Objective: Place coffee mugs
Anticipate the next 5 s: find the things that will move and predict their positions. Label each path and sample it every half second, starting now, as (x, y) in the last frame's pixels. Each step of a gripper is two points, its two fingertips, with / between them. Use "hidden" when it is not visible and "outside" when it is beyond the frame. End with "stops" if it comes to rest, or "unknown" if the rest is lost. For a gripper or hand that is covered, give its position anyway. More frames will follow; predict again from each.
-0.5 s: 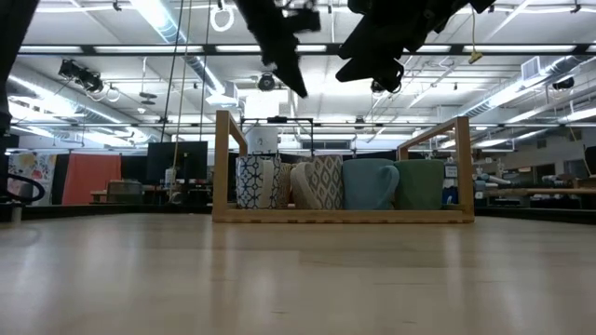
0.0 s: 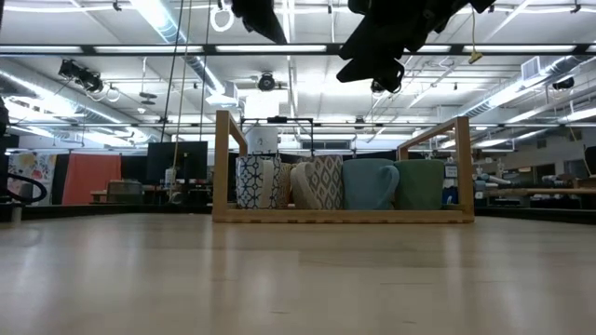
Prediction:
left gripper: (286, 42)/(282, 45) (304, 96)/(300, 97) (321, 149)/(319, 150) (321, 167)/(318, 167) (310, 169)/(309, 168) (308, 169)/(308, 168) (313, 157)/(315, 157) (303, 95)/(302, 95) outside (162, 12)/(134, 54) (156, 51)/(129, 90)

